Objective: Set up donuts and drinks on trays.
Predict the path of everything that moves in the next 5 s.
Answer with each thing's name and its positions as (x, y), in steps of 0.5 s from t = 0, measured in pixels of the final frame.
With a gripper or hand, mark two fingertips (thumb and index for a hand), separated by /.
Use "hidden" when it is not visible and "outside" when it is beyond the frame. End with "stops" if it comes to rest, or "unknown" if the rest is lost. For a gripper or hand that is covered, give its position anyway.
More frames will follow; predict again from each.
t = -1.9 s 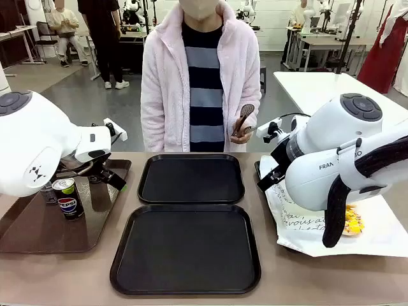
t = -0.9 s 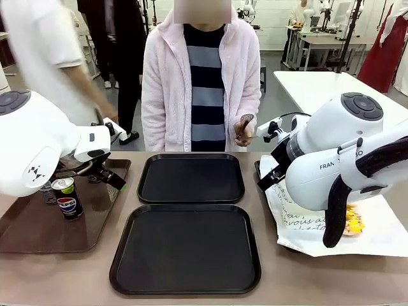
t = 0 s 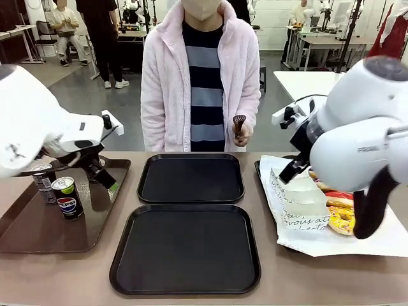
chocolate glazed donut: (324, 175) (324, 175) (324, 175) (324, 175) (324, 175) (324, 175) (324, 175) (324, 175) (323, 174) (322, 174) (319, 152)
metal tongs: (240, 128) (238, 128) (238, 127) (238, 126) (239, 127) (239, 128) (247, 129) (295, 137) (339, 148) (339, 156) (326, 147)
hand on the left: outside outside outside outside outside outside outside outside outside (164, 138)/(161, 142) (223, 150)/(223, 158)
hand on the right: (234, 131)/(235, 141) (234, 131)/(234, 141) (234, 131)/(233, 141) (233, 131)/(233, 141) (234, 131)/(233, 141) (234, 132)/(234, 142) (246, 130)/(247, 142) (291, 132)/(300, 143) (331, 139)/(346, 146) (337, 146)/(352, 151) (320, 142)/(331, 148)
robot's left gripper: (115, 187)/(98, 171) (69, 204)/(55, 184) (68, 205)/(54, 186) (47, 180)/(37, 178) outside outside outside stops
robot's right gripper: (304, 165)/(282, 181) (343, 178)/(324, 200) (343, 179)/(324, 201) (366, 187)/(354, 181) outside outside outside stops

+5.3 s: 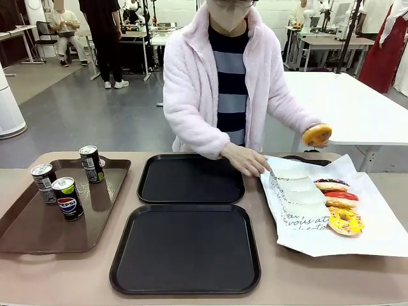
chocolate glazed donut: (317, 135) (305, 120) (269, 122) (233, 123) (201, 135) (197, 143) (206, 171) (217, 212) (226, 246) (226, 252) (226, 257)
white paper donut holder: (290, 177) (290, 177) (249, 164) (208, 152) (195, 152) (196, 156) (204, 182) (216, 222) (225, 255) (225, 259) (226, 263)
metal tongs: (316, 139) (306, 128) (278, 126) (251, 125) (231, 130) (228, 134) (235, 131) (243, 125) (248, 121) (237, 123) (227, 126)
hand on the left: (266, 159)/(270, 170) (275, 170)/(279, 178) (236, 155)/(239, 165) (196, 141)/(198, 152) (181, 138)/(184, 149) (182, 141)/(186, 151) (190, 166)/(193, 178) (200, 204)/(201, 219) (204, 227)/(204, 244) (187, 189)/(187, 200) (170, 150)/(170, 157)
hand on the right: (307, 138)/(315, 145) (298, 131)/(302, 138) (280, 128)/(283, 136) (261, 125)/(264, 134) (241, 126)/(241, 134) (238, 128)/(237, 136) (241, 127)/(240, 136) (244, 125)/(243, 135) (244, 124)/(243, 134) (235, 127)/(233, 137) (225, 130)/(224, 140)
robot's left gripper: outside outside (34, 139)/(6, 147) (68, 172)/(36, 171) (76, 175)/(43, 172) (74, 174)/(41, 172) (75, 172)/(42, 170) (79, 186)/(46, 186) (88, 190)/(55, 192) (88, 194)/(55, 195) (81, 197)/(57, 198)

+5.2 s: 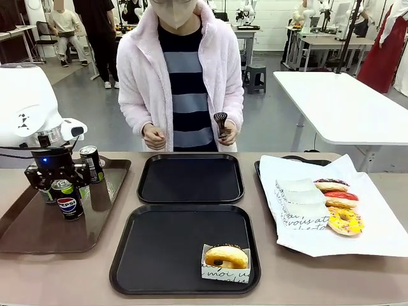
black Pepsi can: (68, 199) (69, 192) (57, 179) (47, 172) (76, 180) (135, 205) (154, 214) (159, 217) stops
chocolate donut with sprinkles: (331, 187) (331, 187) (331, 187) (331, 187) (330, 187) (324, 155) (316, 135) (303, 123) (240, 124) (204, 137) (205, 152)
white paper donut holder: (296, 190) (296, 190) (296, 190) (296, 190) (296, 190) (295, 190) (290, 187) (263, 171) (209, 154) (198, 151) (204, 161)
metal tongs: (222, 127) (222, 129) (265, 134) (332, 152) (340, 166) (324, 148) (311, 135) (300, 128) (252, 129) (230, 134) (232, 132)
hand on the left: (163, 135)/(163, 140) (162, 134)/(162, 138) (170, 133)/(170, 137) (181, 131)/(180, 136) (183, 130)/(183, 135) (224, 145)/(222, 152) (257, 161)/(257, 172) (252, 157)/(254, 170) (198, 140)/(200, 151) (184, 133)/(186, 145) (182, 134)/(184, 144)
hand on the right: (221, 131)/(220, 142) (222, 133)/(221, 143) (264, 135)/(270, 145) (323, 145)/(339, 152) (332, 158)/(347, 164) (315, 142)/(325, 150) (302, 132)/(310, 141) (292, 128)/(297, 137) (257, 126)/(261, 135) (238, 129)/(239, 137) (236, 130)/(236, 138)
robot's left gripper: (76, 197)/(61, 198) (76, 195)/(64, 196) (71, 172)/(49, 171) (61, 170)/(37, 168) (87, 178)/(65, 175) (152, 209)/(133, 203) (170, 212)/(152, 206) (172, 220)/(150, 210) (175, 219)/(150, 207) (174, 216)/(146, 204) (163, 197)/(132, 184)

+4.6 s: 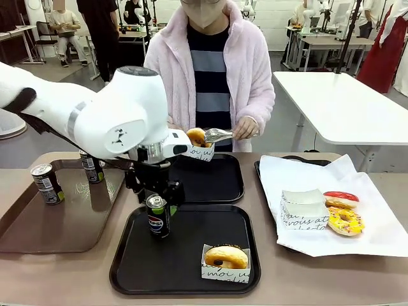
chocolate donut with sprinkles: (199, 140) (207, 155) (214, 169) (221, 180) stops
red glazed donut: (341, 200) (341, 200) (341, 200) (341, 200) (341, 200) (341, 200) (341, 200) (341, 200) (339, 199) (330, 183) (318, 157)
white paper donut holder: (198, 150) (206, 164) (214, 177) (220, 187) stops
metal tongs: (227, 135) (233, 131) (238, 128) (240, 125) (228, 124) (235, 125) (274, 135) (337, 164) (358, 174) (341, 162) (318, 146)
hand on the left: (183, 132)/(186, 144) (182, 134)/(184, 144) (182, 137)/(182, 144) (178, 136)/(177, 141) (167, 128)/(166, 133) (170, 129)/(169, 134) (177, 129)/(176, 135) (178, 128)/(176, 133) (178, 128)/(177, 133) (205, 144)/(203, 151) (249, 170)/(245, 181)
hand on the right: (235, 129)/(236, 137) (236, 130)/(236, 138) (237, 130)/(235, 140) (235, 131)/(233, 141) (225, 131)/(223, 141) (233, 131)/(232, 141) (273, 133)/(278, 145) (334, 153)/(350, 163) (353, 163)/(371, 171) (335, 156)/(348, 163) (310, 142)/(321, 149)
robot's left gripper: (172, 213)/(144, 202) (160, 196)/(129, 183) (156, 198)/(125, 185) (112, 169)/(78, 165) (48, 155)/(9, 159) (51, 156)/(11, 160) (52, 155)/(14, 160) (56, 155)/(21, 161) (57, 166)/(22, 172) (61, 174)/(27, 179) (63, 181)/(38, 185)

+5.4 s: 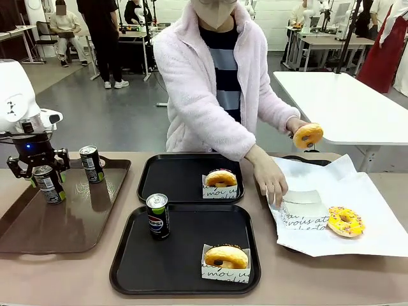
black Pepsi can: (48, 184) (46, 184) (28, 160) (21, 150) (44, 145) (42, 155) (40, 165) (43, 170) (54, 169) (81, 165) (108, 161)
red glazed donut: (308, 136) (292, 119) (245, 111) (191, 124) (189, 131) (199, 142) (209, 154) (215, 161) stops
white paper donut holder: (300, 203) (271, 152) (203, 137) (189, 140) (189, 138) (200, 149) (211, 160) (217, 167) stops
metal tongs: (300, 133) (291, 123) (258, 119) (222, 120) (221, 121) (233, 120) (246, 120) (248, 119) (234, 119) (247, 120) (260, 120)
hand on the left: (285, 191)/(279, 204) (259, 141)/(257, 154) (191, 123)/(191, 135) (175, 124)/(175, 135) (176, 125)/(177, 135) (180, 132)/(180, 140) (184, 138)/(184, 146) (177, 138)/(177, 145) (154, 127)/(156, 134) (210, 157)/(208, 165) (266, 187)/(261, 197)
hand on the right: (291, 131)/(300, 138) (284, 125)/(290, 132) (259, 117)/(262, 127) (229, 116)/(229, 124) (227, 117)/(227, 126) (235, 119)/(235, 128) (243, 121)/(242, 131) (243, 123)/(242, 133) (231, 124)/(229, 136) (243, 122)/(241, 134) (254, 119)/(253, 132)
robot's left gripper: (59, 182)/(41, 185) (58, 182)/(37, 186) (42, 157)/(17, 159) (37, 148)/(11, 150) (64, 142)/(41, 143) (116, 143)/(96, 144) (70, 162)/(50, 160) (59, 169)/(39, 168) (67, 168)/(47, 167) (98, 159)/(80, 158) (125, 157)/(108, 156)

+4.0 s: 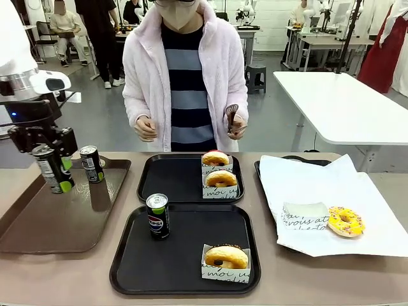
black Pepsi can: (54, 169) (81, 165) (108, 161) (129, 159) (133, 160) (102, 171) (73, 181) (78, 181) (100, 171) (105, 167) (53, 190)
yellow donut with sprinkles: (345, 222) (345, 222) (345, 222) (345, 222) (345, 222) (345, 222) (333, 209) (272, 156) (201, 113) (199, 141) (213, 194)
white paper donut holder: (305, 217) (305, 217) (305, 217) (295, 198) (237, 154) (188, 134) (183, 132) (188, 133) (194, 129) (200, 150) (213, 202)
metal tongs: (234, 119) (247, 120) (260, 120) (272, 122) (297, 140) (328, 174) (333, 183) (287, 145) (231, 106) (231, 107) (251, 111)
hand on the left: (154, 127)/(156, 134) (210, 157)/(208, 165) (266, 187)/(261, 197) (287, 192)/(283, 202) (226, 152)/(225, 162) (176, 128)/(177, 137) (172, 124)/(172, 133) (176, 122)/(179, 132) (180, 119)/(185, 128) (185, 138)/(187, 150) (199, 186)/(197, 205)
hand on the right: (231, 124)/(229, 136) (243, 122)/(241, 134) (254, 119)/(253, 132) (264, 120)/(263, 132) (285, 132)/(291, 143) (315, 163)/(326, 168) (322, 176)/(333, 177) (283, 142)/(291, 147) (239, 108)/(240, 116) (237, 112)/(238, 119) (248, 114)/(247, 123)
robot's left gripper: (67, 168)/(47, 167) (98, 159)/(80, 158) (125, 157)/(108, 156) (142, 159)/(126, 158) (150, 161)/(134, 158) (106, 171)/(91, 167) (87, 180)/(72, 175) (88, 181)/(72, 176) (111, 175)/(97, 169) (145, 155)/(131, 151) (74, 195)/(65, 185)

